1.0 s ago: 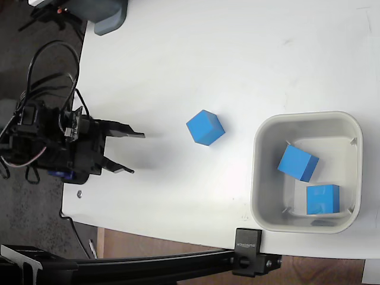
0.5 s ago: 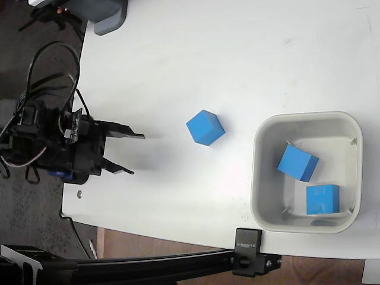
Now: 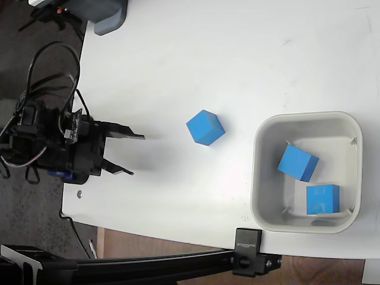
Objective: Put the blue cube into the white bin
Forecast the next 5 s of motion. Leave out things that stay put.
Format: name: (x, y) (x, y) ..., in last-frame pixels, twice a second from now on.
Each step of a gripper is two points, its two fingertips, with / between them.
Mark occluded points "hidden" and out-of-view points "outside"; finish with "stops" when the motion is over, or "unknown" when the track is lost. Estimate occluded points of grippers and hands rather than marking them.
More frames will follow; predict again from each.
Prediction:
blue cube: (205, 128) (205, 128) (205, 128) (205, 128) (205, 128) (205, 128) (205, 128) (205, 128) (205, 127) (206, 130) (212, 146)
black gripper: (144, 137)/(133, 173) (126, 145)/(115, 182) (143, 128)/(140, 164) (161, 111)/(166, 147) (175, 101)/(186, 136) (187, 102)/(197, 137) (197, 104)/(208, 138) (201, 105)/(213, 138) (202, 106)/(214, 139) (207, 115)/(216, 140) (218, 126)/(218, 163)

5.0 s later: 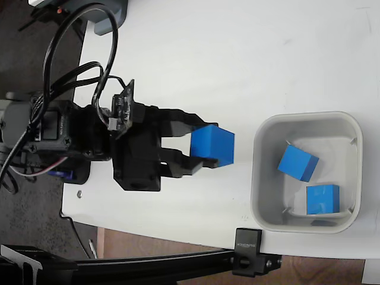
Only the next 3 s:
blue cube: (212, 146) (286, 180) (297, 197) stops
blue cube: (323, 199) (323, 199) (331, 199) stops
black gripper: (218, 126)/(218, 163) (276, 154)/(265, 204) (171, 134)/(154, 182) (139, 138)/(122, 175) (144, 134)/(131, 169) stops

